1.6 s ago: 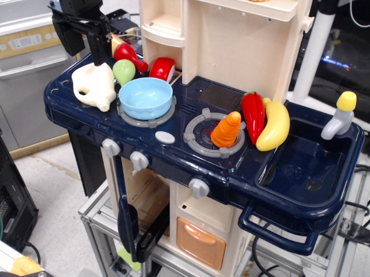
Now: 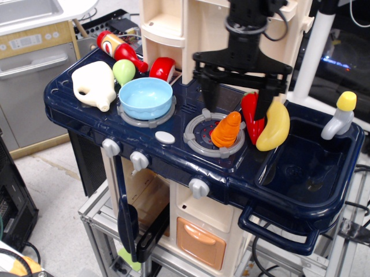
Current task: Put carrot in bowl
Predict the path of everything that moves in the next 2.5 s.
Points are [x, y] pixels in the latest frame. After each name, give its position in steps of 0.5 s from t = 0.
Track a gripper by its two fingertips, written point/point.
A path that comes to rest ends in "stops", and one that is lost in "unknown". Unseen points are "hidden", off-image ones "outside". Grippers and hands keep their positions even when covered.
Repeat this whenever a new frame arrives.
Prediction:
orange toy carrot: [226, 131] [226, 131] [224, 130] [199, 115] [174, 100] [154, 88]
black robot gripper: [210, 110]/[259, 119] [206, 127]/[249, 135] [210, 132]/[238, 137] [184, 105]/[212, 113] [157, 79]/[185, 90] [136, 58]/[164, 71]

